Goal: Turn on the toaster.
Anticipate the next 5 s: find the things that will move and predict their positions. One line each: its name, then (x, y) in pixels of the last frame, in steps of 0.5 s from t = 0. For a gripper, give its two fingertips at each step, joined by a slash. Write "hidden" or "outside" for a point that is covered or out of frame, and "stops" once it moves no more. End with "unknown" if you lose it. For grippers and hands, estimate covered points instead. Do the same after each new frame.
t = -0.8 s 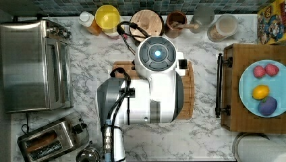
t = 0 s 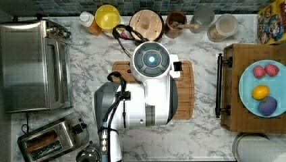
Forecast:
gripper: (147, 77)/(144, 74) (130, 89)/(126, 88) (104, 105)/(99, 104) (95, 112)/(90, 113) (93, 120)/(89, 122) (83, 132)/(80, 134) (81, 134)/(77, 135) (80, 130)/(76, 131) (77, 129)/(73, 130) (83, 123)/(79, 123) (85, 122)/(81, 122)

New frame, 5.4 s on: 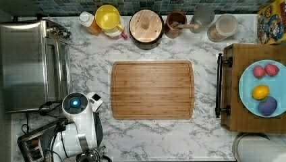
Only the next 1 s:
gripper: (88, 122)/(84, 123) (98, 127)/(94, 127) (107, 137)/(104, 137)

